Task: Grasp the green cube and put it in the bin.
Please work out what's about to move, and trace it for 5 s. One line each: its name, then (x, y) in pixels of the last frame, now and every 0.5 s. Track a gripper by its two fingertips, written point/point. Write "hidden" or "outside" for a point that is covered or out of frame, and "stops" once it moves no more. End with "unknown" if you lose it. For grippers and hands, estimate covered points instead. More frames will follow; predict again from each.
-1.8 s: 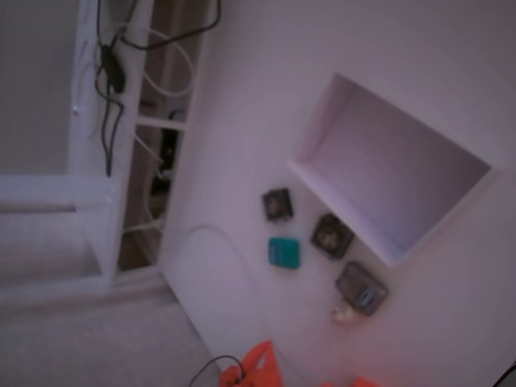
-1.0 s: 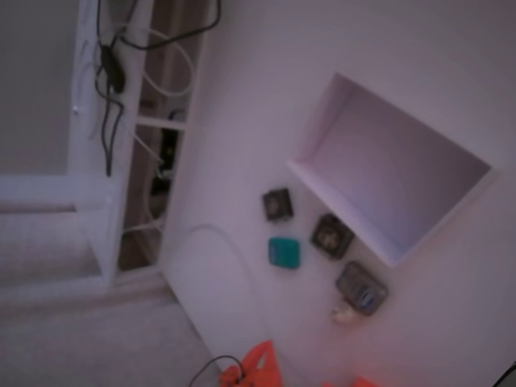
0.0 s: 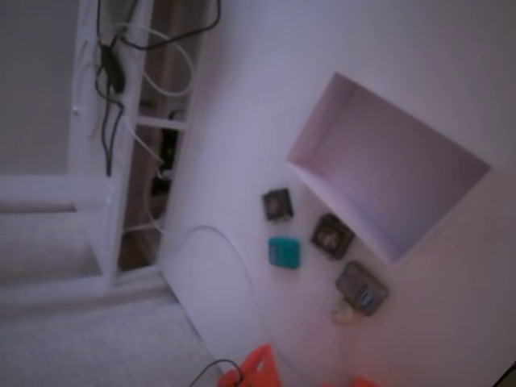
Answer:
orange robot gripper: (265, 346)/(269, 345) (181, 366)/(190, 363) (110, 365)/(136, 358) (164, 282)/(219, 298) (231, 240)/(278, 285) (264, 232)/(298, 289) (275, 225)/(304, 286) (265, 220)/(297, 275) (267, 226)/(297, 275) (274, 234)/(298, 276) (277, 236)/(296, 273)

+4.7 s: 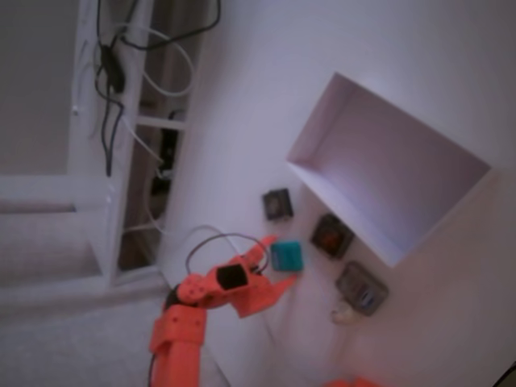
green plastic case: (286, 256) (286, 254) (286, 251) (292, 232) (305, 188) (318, 143) (343, 126) (353, 120) stops
orange robot gripper: (277, 237)/(298, 276) (277, 236)/(295, 272) (278, 235)/(293, 268) (282, 215)/(297, 249) (292, 167)/(312, 208) (302, 119)/(326, 167) (293, 105)/(328, 146) (250, 158)/(291, 182) (185, 254)/(228, 256) (143, 333)/(186, 320) (190, 347)/(231, 339)

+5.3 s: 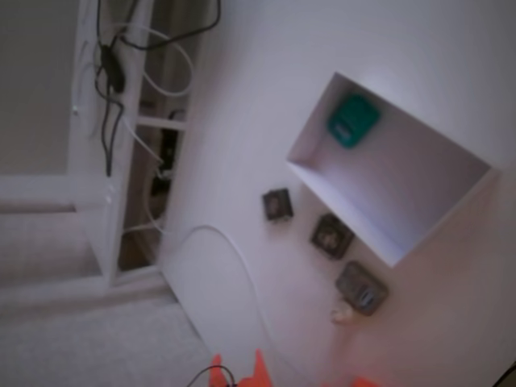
orange robot gripper: (218, 355)/(258, 350) (219, 354)/(259, 350) (219, 354)/(260, 350) (226, 354)/(259, 350) (233, 353)/(259, 350) (252, 352)/(259, 350) (256, 352)/(260, 350) stops

